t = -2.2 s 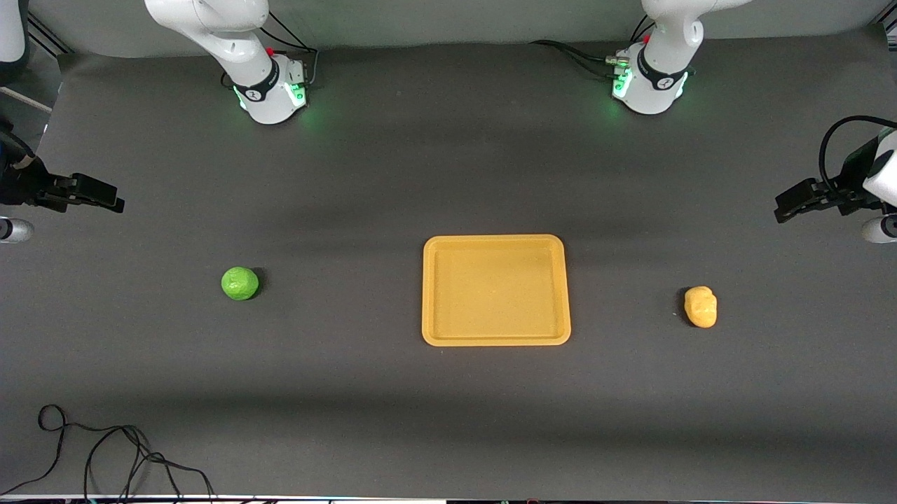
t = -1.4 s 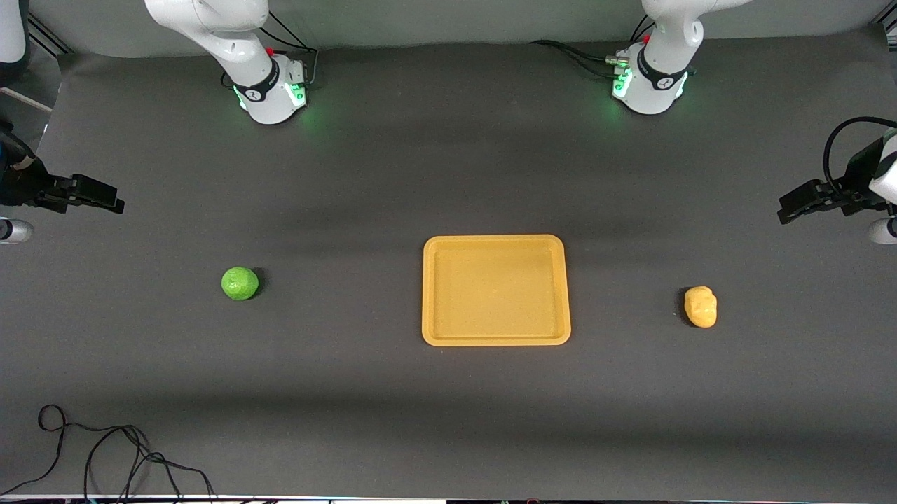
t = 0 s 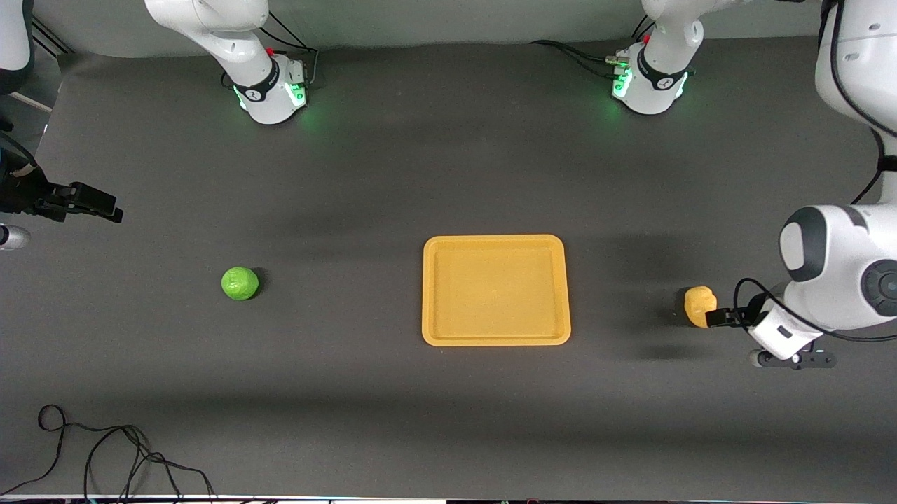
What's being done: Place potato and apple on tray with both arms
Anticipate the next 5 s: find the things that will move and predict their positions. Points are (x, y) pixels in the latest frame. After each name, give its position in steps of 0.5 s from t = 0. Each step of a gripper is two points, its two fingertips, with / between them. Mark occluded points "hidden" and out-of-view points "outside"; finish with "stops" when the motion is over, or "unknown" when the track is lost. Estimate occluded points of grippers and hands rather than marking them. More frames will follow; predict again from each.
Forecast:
yellow potato: (701, 307) (699, 307) (698, 307) (703, 299) (638, 276) (593, 272) (572, 278) (551, 284) stops
robot's left gripper: (711, 322)/(754, 322) (688, 317)/(726, 318) (686, 311)/(713, 312) (695, 305)/(721, 306) (626, 281)/(656, 284) (560, 287)/(586, 288) (540, 291)/(565, 292) (533, 289)/(557, 289) (530, 290)/(564, 290) (564, 305)/(605, 301) (681, 284)/(731, 274)
robot's right gripper: (67, 217)/(119, 218) (66, 220)/(118, 221) (66, 220)/(118, 221) (65, 220)/(118, 222) (67, 220)/(119, 221) (86, 203)/(139, 201) (83, 203)/(132, 204) (141, 233)/(185, 232) (185, 258)/(224, 257) (211, 282)/(246, 282) (217, 285)/(252, 284)

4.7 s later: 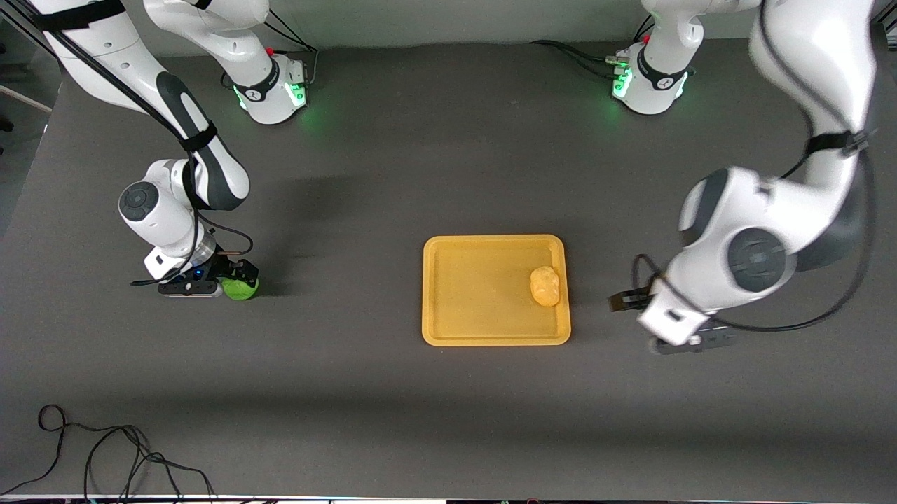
green apple: (240, 283) (228, 288) (216, 293) (181, 295) (313, 285) (453, 269) (486, 282) (489, 290) stops
robot's left gripper: (621, 305)/(666, 298) (722, 254)/(778, 244) (765, 222)/(823, 208) (773, 207)/(835, 192) (776, 208)/(837, 192) (779, 211)/(839, 194) (777, 211)/(837, 196) (779, 217)/(840, 205) stops
robot's right gripper: (216, 284)/(251, 284) (222, 284)/(251, 284) (206, 295)/(234, 294) (163, 297)/(198, 295) (284, 281)/(320, 284) (444, 268)/(477, 276) (475, 278)/(504, 284) (475, 288)/(503, 293) (469, 288)/(506, 295) (453, 288)/(491, 297) (378, 276)/(426, 284)

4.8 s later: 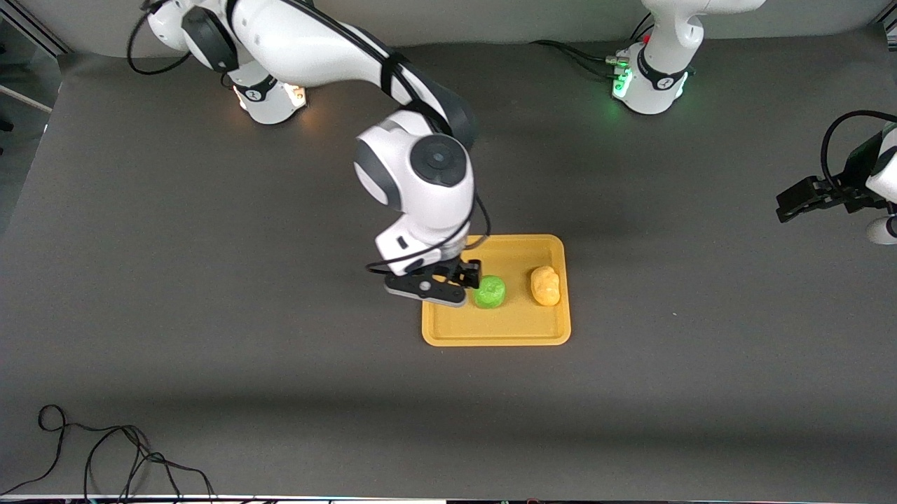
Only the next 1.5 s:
robot's right gripper: (416, 280)/(461, 290) (290, 267)/(345, 274) (141, 243)/(198, 245) (70, 219)/(123, 221)

